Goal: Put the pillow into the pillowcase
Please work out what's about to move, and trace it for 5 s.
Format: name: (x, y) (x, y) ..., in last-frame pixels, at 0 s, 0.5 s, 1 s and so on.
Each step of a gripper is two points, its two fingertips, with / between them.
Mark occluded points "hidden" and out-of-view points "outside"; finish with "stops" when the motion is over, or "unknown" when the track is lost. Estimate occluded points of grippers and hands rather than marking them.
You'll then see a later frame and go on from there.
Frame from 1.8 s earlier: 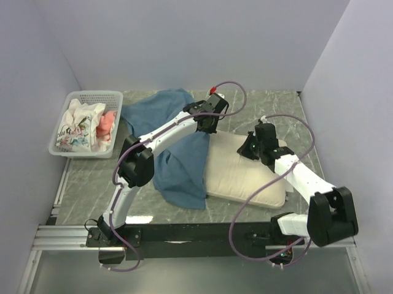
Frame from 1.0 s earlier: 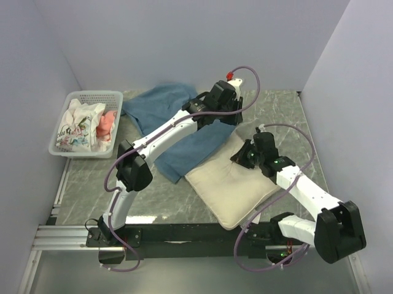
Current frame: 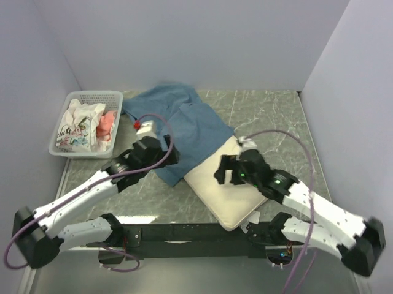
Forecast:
cream pillow with bear print: (228, 180) (228, 180) (228, 180) (218, 178) (205, 182) (202, 185) (200, 187) (198, 188) (201, 182) stops
blue pillowcase: (178, 129) (178, 128) (178, 124) (166, 124) (173, 126) (170, 127) (166, 128) (172, 126) (200, 120) (205, 117) (203, 116)
robot's left gripper: (158, 156)/(178, 152) (131, 138)/(148, 127) (129, 134)/(147, 124) (127, 128)/(145, 119) (126, 109)/(145, 102) (149, 154)/(164, 149) (146, 151)/(158, 144) (139, 150)/(150, 143) (164, 142)/(181, 139) (153, 159)/(171, 152) (157, 192)/(173, 184)
robot's right gripper: (215, 174)/(234, 173) (179, 168)/(197, 155) (189, 170)/(192, 166) (186, 143)/(186, 143) (208, 142)/(210, 143) (224, 136)/(238, 141) (176, 132)/(194, 126) (182, 124)/(182, 124) (217, 103)/(232, 108) (196, 130)/(213, 127) (203, 139)/(218, 133)

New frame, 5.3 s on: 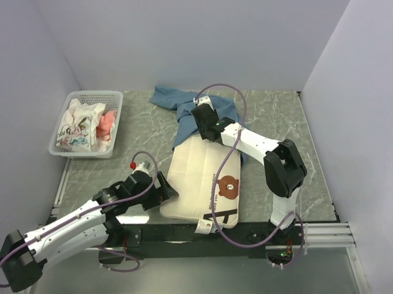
cream pillow with bear print: (203, 179) (208, 176) (193, 164) (194, 170) (194, 170) (193, 162) (189, 153) (172, 136) (162, 138) (162, 155) (160, 165)
blue pillowcase: (203, 116) (206, 116) (233, 126) (233, 130) (231, 130) (231, 123) (231, 120) (218, 123) (214, 126) (217, 130) (217, 134)
robot's left gripper: (161, 202)/(177, 194) (180, 189)/(180, 189) (163, 147)/(169, 145) (137, 154)/(151, 141) (164, 193)/(175, 182) (179, 184)/(185, 177) (173, 165)/(173, 165) (156, 121)/(156, 121) (144, 133)/(144, 133) (141, 174)/(141, 174) (142, 177)/(142, 177)
robot's right gripper: (207, 132)/(216, 129) (212, 139)/(212, 139) (192, 137)/(192, 137) (199, 133)/(199, 133) (200, 134)/(212, 133) (219, 153)/(237, 150) (221, 154)/(236, 152) (225, 128)/(225, 128) (204, 192)/(205, 191) (184, 134)/(199, 130) (178, 146)/(191, 137)

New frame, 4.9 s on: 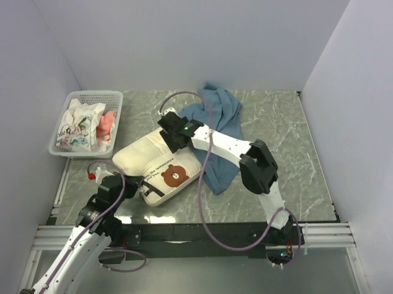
cream pillow with bear print: (160, 165) (161, 164) (161, 163) (151, 141) (151, 114) (194, 132) (213, 143) (219, 142) (223, 138) (226, 138) (221, 154)
blue pillowcase: (217, 134) (217, 134) (218, 134) (206, 133) (191, 138) (205, 156) (195, 146) (184, 126) (180, 119) (178, 118) (181, 121)
robot's left gripper: (142, 177)/(142, 177) (142, 176)/(142, 176) (142, 175)/(142, 175) (141, 161)/(141, 161) (114, 98)/(114, 98) (196, 134)/(196, 134) (243, 160)/(244, 160) (253, 159)/(256, 160) (244, 154)/(260, 160) (240, 142)/(257, 150) (195, 116)/(216, 121)
robot's right gripper: (177, 146)/(190, 138) (193, 133)/(194, 132) (190, 142)/(201, 135) (172, 134)/(172, 134) (163, 103)/(163, 103) (199, 143)/(199, 143) (203, 145)/(203, 145) (208, 135)/(208, 135) (210, 132)/(210, 132) (215, 137)/(215, 137) (218, 151)/(218, 151)

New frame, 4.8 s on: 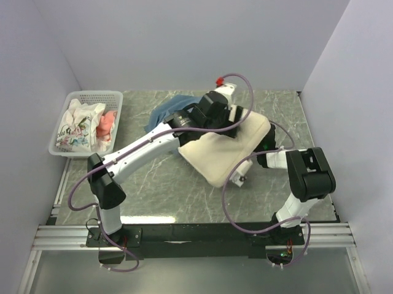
cream pillow with bear print: (223, 143) (218, 166) (219, 168) (219, 168) (219, 168) (226, 178) (237, 185) (224, 175) (203, 178) (182, 177) (171, 147)
blue pillowcase: (175, 118) (187, 124) (183, 122) (182, 121) (182, 121) (184, 131) (181, 148) (181, 133) (196, 127) (201, 124) (234, 121)
robot's left gripper: (218, 121)/(238, 128) (176, 108)/(194, 111) (172, 128)/(187, 134) (180, 131)/(192, 138) (171, 127)/(174, 129) (204, 153)/(204, 153) (223, 179)/(223, 179) (209, 162)/(209, 162) (196, 152)/(196, 152) (193, 161)/(193, 161) (194, 130)/(194, 130)
robot's right gripper: (216, 143)/(216, 143) (220, 157)/(220, 157) (221, 159)/(221, 159) (221, 159)/(221, 159) (221, 158)/(221, 158) (220, 156)/(220, 156) (211, 152)/(211, 152) (218, 148)/(218, 148) (218, 164)/(218, 164) (196, 170)/(196, 170) (188, 142)/(188, 142)

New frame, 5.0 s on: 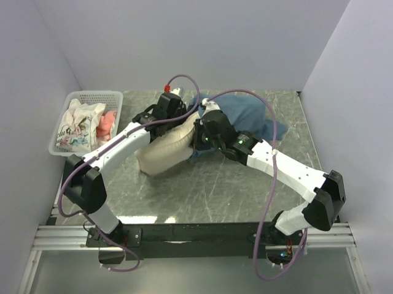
cream pillow with bear print: (170, 144) (163, 150) (170, 132) (172, 130) (172, 130) (174, 130) (173, 108) (169, 78) (156, 87) (160, 108) (174, 130)
blue pillowcase: (238, 121) (233, 166) (241, 151) (235, 160) (232, 161) (234, 158) (230, 155) (206, 120) (182, 139) (180, 159) (188, 173)
robot's left gripper: (194, 130)/(194, 130) (181, 141)/(196, 138) (143, 107)/(163, 102) (123, 135)/(142, 127) (134, 127)/(150, 119) (154, 127)/(164, 121) (165, 98)/(165, 98) (156, 74)/(156, 74) (156, 86)/(156, 86) (156, 102)/(156, 102) (159, 121)/(159, 121)
robot's right gripper: (188, 142)/(188, 142) (177, 156)/(177, 156) (189, 138)/(189, 138) (197, 141)/(197, 141) (201, 133)/(201, 133) (197, 116)/(197, 116) (204, 104)/(204, 104) (204, 66)/(204, 66) (183, 89)/(183, 89) (198, 115)/(213, 113) (218, 137)/(232, 138)

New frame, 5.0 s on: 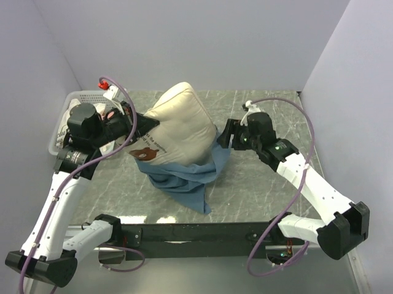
cream pillow with bear print: (174, 130) (177, 134) (176, 128) (176, 113) (171, 113) (166, 124) (171, 152) (170, 153) (178, 158) (190, 162) (191, 164)
blue pillowcase: (189, 173) (190, 179) (190, 174) (214, 146) (218, 134) (215, 134) (220, 153) (220, 155) (221, 159) (228, 165) (231, 164)
robot's left gripper: (159, 121)/(159, 121) (160, 124)/(160, 124) (161, 117)/(161, 117) (169, 106)/(169, 106) (152, 110)/(152, 110) (153, 127)/(153, 127) (150, 146)/(150, 146) (149, 147)/(149, 147) (150, 154)/(150, 154) (163, 163)/(164, 161) (140, 176)/(147, 160)
robot's right gripper: (218, 140)/(232, 140) (215, 142)/(225, 142) (219, 124)/(219, 124) (199, 73)/(199, 73) (188, 69)/(188, 69) (165, 89)/(165, 89) (182, 151)/(197, 145) (182, 171)/(194, 166) (156, 178)/(156, 178) (170, 181)/(185, 172) (159, 161)/(179, 152)

